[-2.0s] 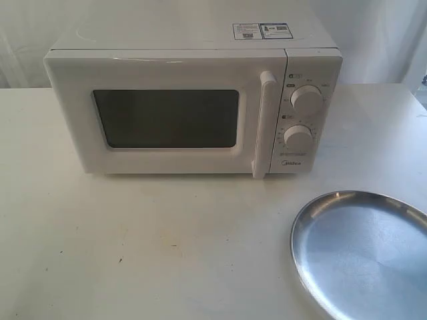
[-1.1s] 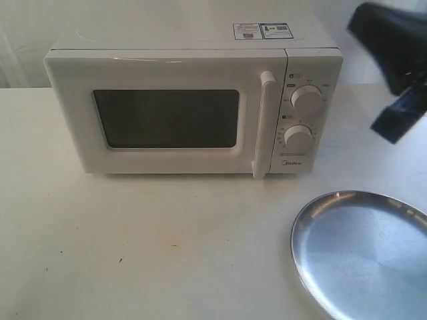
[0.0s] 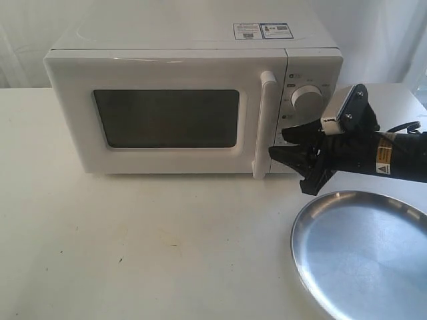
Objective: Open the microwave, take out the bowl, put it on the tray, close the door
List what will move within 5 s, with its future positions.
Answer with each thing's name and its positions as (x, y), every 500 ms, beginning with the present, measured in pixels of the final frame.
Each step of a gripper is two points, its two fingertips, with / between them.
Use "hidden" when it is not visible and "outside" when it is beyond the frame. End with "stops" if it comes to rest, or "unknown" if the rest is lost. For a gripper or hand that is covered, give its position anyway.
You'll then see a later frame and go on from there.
robot's right gripper: (268, 154)/(280, 134) (250, 142)/(261, 124) (244, 145)/(254, 129) (252, 134)/(258, 128) (255, 138)/(260, 132) (252, 139)/(255, 134) (237, 143)/(241, 137) (239, 141)/(243, 134) (255, 130)/(261, 124) (284, 135)/(285, 135) (302, 142)/(303, 142)

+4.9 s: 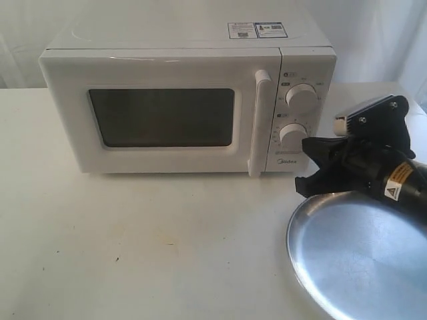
robot's right gripper: (302, 144)/(302, 144) (264, 159)/(274, 150) (256, 160)/(270, 142) (270, 145)/(279, 131) (266, 145)/(275, 131) (251, 147)/(258, 135) (253, 143)/(259, 132) (251, 152)/(257, 143) (250, 139)/(257, 129) (240, 144)/(248, 133) (244, 147)/(245, 146)

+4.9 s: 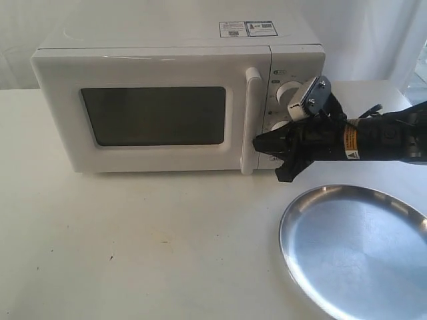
white microwave door: (159, 110) (162, 110) (165, 111) (165, 111) (165, 111) (161, 122) (158, 136) (155, 146) (153, 151) (151, 153) (131, 168)
robot's right gripper: (242, 145)/(243, 144) (231, 138)/(231, 138) (260, 157)/(272, 145) (253, 143)/(269, 127) (246, 134)/(261, 118) (239, 140)/(246, 132) (212, 192)/(215, 182) (240, 203)/(242, 199) (307, 160)/(308, 160) (265, 131)/(265, 131) (201, 183)/(201, 183)

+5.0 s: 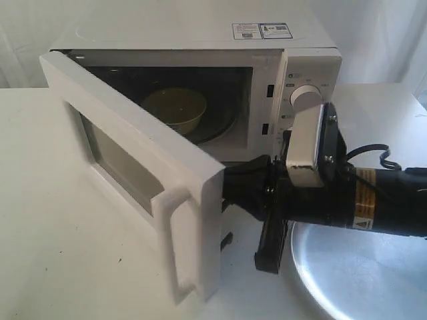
white microwave door: (131, 168) (85, 197) (71, 194) (56, 192) (41, 190) stops
cream ceramic bowl: (173, 111) (173, 111) (173, 111) (173, 111) (173, 111) (175, 107) (197, 168) (360, 239) (363, 244) stops
robot's right gripper: (201, 183)/(201, 183) (186, 220)/(186, 219) (202, 172)/(202, 172) (162, 142)/(162, 142) (165, 149)/(175, 127) (164, 144)/(171, 127) (167, 200)/(169, 198) (329, 268)/(331, 266) (307, 243)/(319, 235) (178, 140)/(179, 139) outside

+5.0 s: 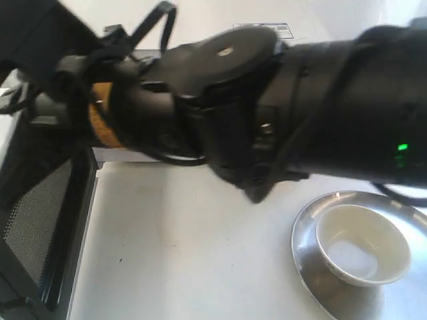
white microwave door: (41, 190) (51, 194) (79, 184) (162, 129) (171, 114) stops
robot's right gripper: outside outside (0, 83)/(0, 83) (134, 105)/(134, 105) (220, 104)/(220, 103) (160, 112)/(160, 112) (238, 75)/(238, 75) outside outside outside outside

